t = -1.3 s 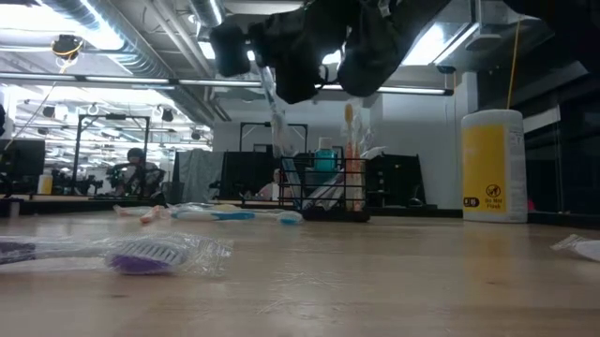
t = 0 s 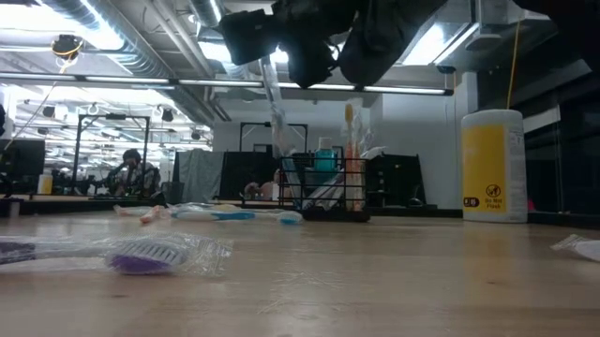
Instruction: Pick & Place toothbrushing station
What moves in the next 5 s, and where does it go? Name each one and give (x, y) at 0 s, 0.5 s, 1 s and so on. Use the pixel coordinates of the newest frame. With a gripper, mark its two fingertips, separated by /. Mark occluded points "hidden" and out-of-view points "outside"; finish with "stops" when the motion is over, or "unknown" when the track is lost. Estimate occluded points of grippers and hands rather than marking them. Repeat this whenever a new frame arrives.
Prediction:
wrapped dark blue toothbrush: (280, 129) (282, 138) (283, 147) (284, 155) stops
wrapped white toothbrush: (589, 249) (589, 249) (589, 249) (589, 249) (589, 249) (589, 249) (589, 249) (589, 249) (591, 250) (512, 210) (375, 136)
robot's right gripper: (280, 30)/(260, 36) (292, 54)/(272, 60) (295, 59)/(276, 67) outside/(252, 1) outside outside/(370, 3) (520, 63)/(533, 85) (579, 162)/outside (580, 237)/outside (530, 242)/(532, 243) (384, 51)/(385, 51)

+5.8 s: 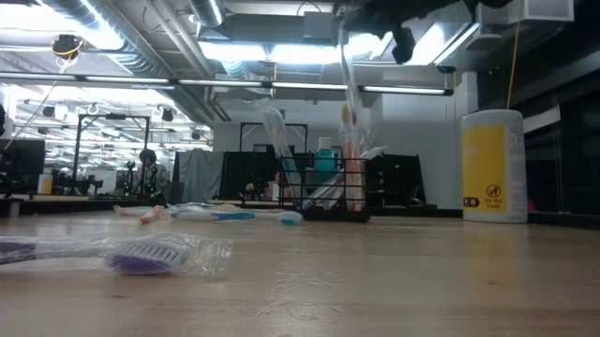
wrapped white toothbrush: (350, 89) (342, 80) (345, 96) (348, 113) (351, 127) (350, 128) (350, 128) (349, 129) (349, 134) (348, 146) (348, 156)
robot's right gripper: (343, 31)/(343, 31) (346, 15)/(346, 15) (340, 61)/(340, 61) (344, 76)/(344, 76) (354, 62)/(354, 62) (355, 57)/(355, 57) (353, 61)/(353, 61) (355, 66)/(355, 66) (354, 63)/(354, 63) (344, 86)/(344, 86) (346, 111)/(346, 111)

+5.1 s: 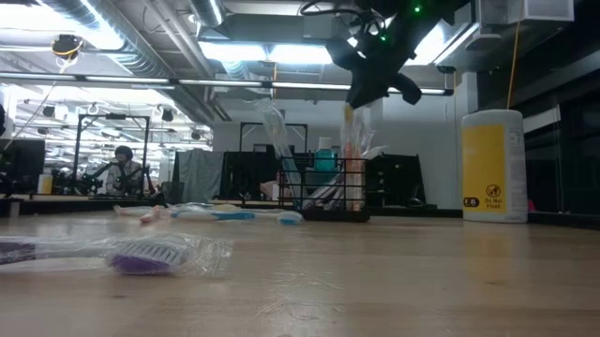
robot's left gripper: outside outside outside (140, 6)/outside (146, 83)/(138, 64) (144, 165)/(114, 132) outside outside outside outside outside
robot's right gripper: (346, 111)/(346, 111) (342, 108)/(356, 114) (335, 49)/(347, 62) outside outside outside outside outside outside outside outside

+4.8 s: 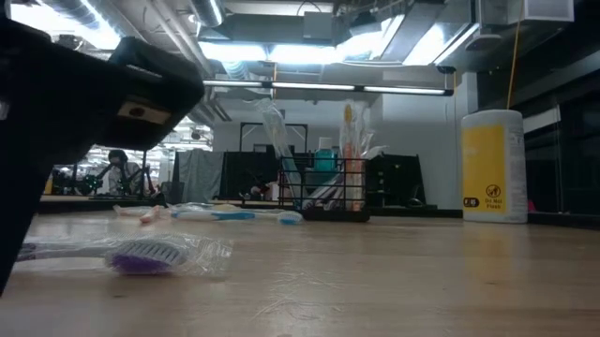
small teal mouthwash bottle: hidden (159, 254) (244, 229) (280, 229) (274, 232) (274, 232) (274, 231) (279, 184) (287, 119) (295, 67) (303, 91)
wrapped purple toothbrush: (84, 254) hidden (76, 237) stops
robot's left gripper: outside (127, 291)/(76, 315) (255, 216)/(260, 228) (261, 203)/(273, 210) (314, 173)/(325, 168) (329, 189)/(336, 185) (330, 235)/(336, 237) (339, 231)/(346, 228) (375, 31)/(385, 21) (295, 62)/(303, 54) (316, 107)/(325, 103)

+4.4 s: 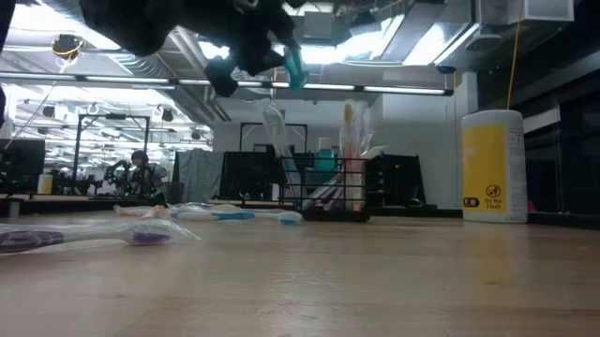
small teal mouthwash bottle: (293, 64) (302, 88) (311, 112) (320, 137) (318, 155) (317, 173) (316, 188) stops
robot's left gripper: (292, 59)/(300, 50) (319, 103)/(328, 99) (312, 119)/(321, 116) (314, 120)/(322, 117) (313, 120)/(330, 113) (321, 62)/(333, 57) outside (268, 119)/(273, 112) (306, 181)/(307, 183) (293, 209)/(291, 211) (303, 224)/(301, 226)

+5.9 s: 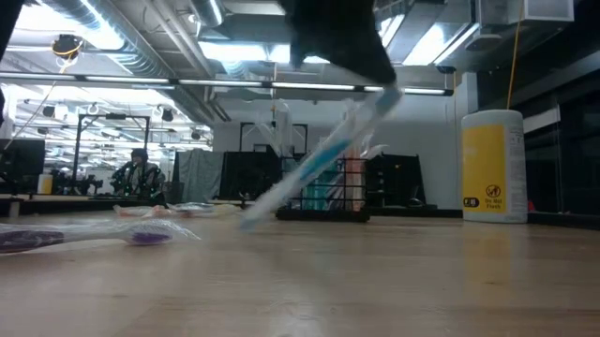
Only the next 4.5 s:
wrapped light blue and white toothbrush: (319, 160) (280, 83) (292, 82) (300, 101) (304, 120) (308, 109) (296, 128) (294, 150) stops
robot's left gripper: (390, 82)/(390, 81) (305, 22)/(305, 22) (304, 21)/(304, 21) (311, 23)/(312, 23) (307, 60)/(307, 60) (307, 46)/(307, 46) (297, 64)/(297, 64) (291, 98)/(291, 98) (285, 109)/(298, 106) (247, 52)/(265, 49)

